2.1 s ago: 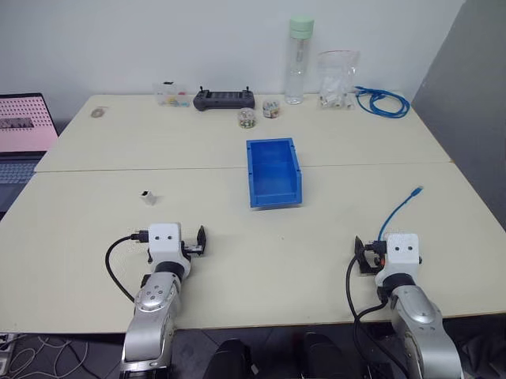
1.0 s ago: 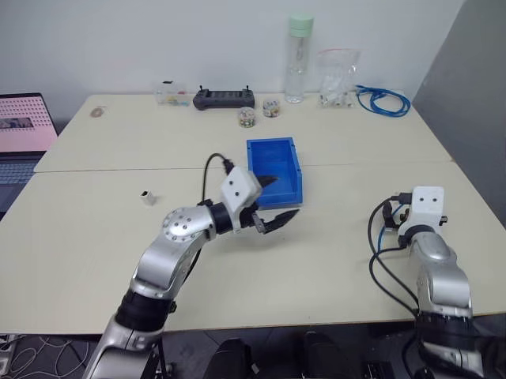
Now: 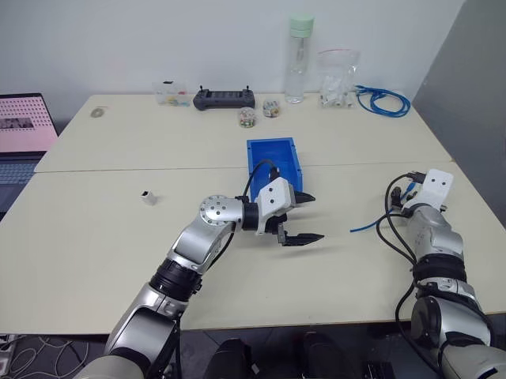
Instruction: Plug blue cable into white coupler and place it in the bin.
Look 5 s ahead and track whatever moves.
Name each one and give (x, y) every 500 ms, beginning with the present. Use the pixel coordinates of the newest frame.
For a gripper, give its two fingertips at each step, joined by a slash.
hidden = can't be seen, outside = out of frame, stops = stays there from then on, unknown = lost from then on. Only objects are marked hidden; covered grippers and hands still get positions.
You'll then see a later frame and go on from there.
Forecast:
short blue network cable: (388, 214) (395, 216) (393, 216) (391, 216) (395, 220) (386, 228) (333, 242) (303, 250) stops
left gripper: (315, 199)/(324, 236) (313, 200)/(323, 236) (314, 199)/(323, 236) (313, 200)/(323, 237) (312, 203)/(322, 238) (277, 224)/(290, 260) (217, 264)/(242, 290) (197, 267)/(227, 289) (222, 246)/(237, 276) (240, 240)/(243, 269) (243, 243)/(246, 262)
right gripper: (397, 189)/(430, 200) (410, 197)/(443, 208) (406, 195)/(440, 207) (402, 193)/(425, 202) (411, 198)/(418, 202) (369, 197)/(374, 197) (293, 228)/(295, 225) (263, 255)/(265, 240) (286, 266)/(293, 235) (303, 267)/(316, 232) (307, 262)/(324, 230)

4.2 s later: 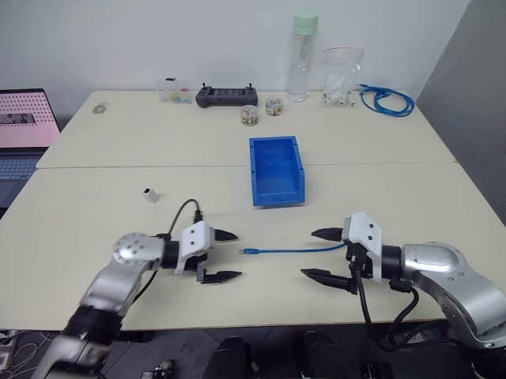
short blue network cable: (303, 251) (304, 249) (306, 247) (314, 238) (332, 226) (338, 223) (339, 223) (340, 219) (340, 209) (336, 196) (335, 193)
small white coupler: (150, 195) (152, 196) (154, 196) (154, 195) (151, 196) (150, 197) (149, 197) (150, 196) (154, 194) (160, 190) hidden
left gripper: (238, 238)/(242, 273) (241, 241)/(244, 266) (245, 244)/(247, 259) (255, 249)/(256, 255) (282, 252)/(280, 255) (288, 253)/(285, 255) (288, 253)/(285, 256) (274, 247)/(276, 253) (238, 229)/(254, 245) (180, 214)/(209, 217) (151, 201)/(182, 190)
right gripper: (300, 270)/(311, 234) (305, 265)/(319, 231) (309, 260)/(327, 229) (308, 253)/(329, 228) (291, 239)/(300, 241) (279, 239)/(287, 247) (280, 238)/(287, 247) (282, 235)/(288, 243) (284, 227)/(288, 234) (281, 217)/(285, 222) (280, 215)/(284, 221)

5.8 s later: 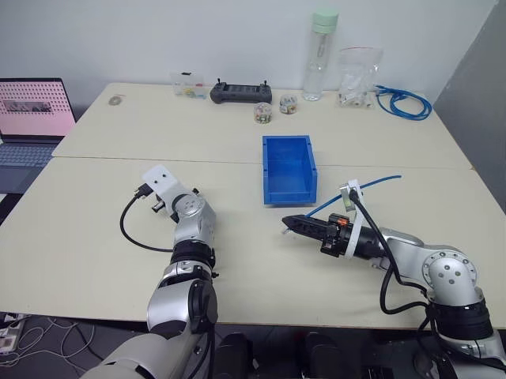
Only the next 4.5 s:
short blue network cable: (338, 197) (334, 197) (346, 181) (335, 189) (327, 198) (322, 202) (315, 207) (310, 209) (318, 208) (344, 152)
small white coupler: hidden hidden (243, 238) (282, 256) (285, 260) (284, 264) (282, 269) (278, 271) (278, 266) (279, 204)
left gripper: (160, 193)/(171, 188) (161, 191)/(173, 188) (242, 234)/(249, 245) (283, 251)/(288, 265) (286, 253)/(290, 268) (285, 258)/(288, 272) (283, 262)/(286, 276) (280, 263)/(283, 277) (277, 261)/(280, 278) (269, 235)/(276, 272)
right gripper: (281, 219)/(285, 224) (279, 219)/(283, 223) (287, 215)/(290, 212) (281, 241)/(282, 234) (277, 251)/(278, 244) (277, 256)/(277, 249) (277, 264)/(276, 257) (273, 265)/(272, 258) (274, 260)/(274, 253) (282, 191)/(284, 186)

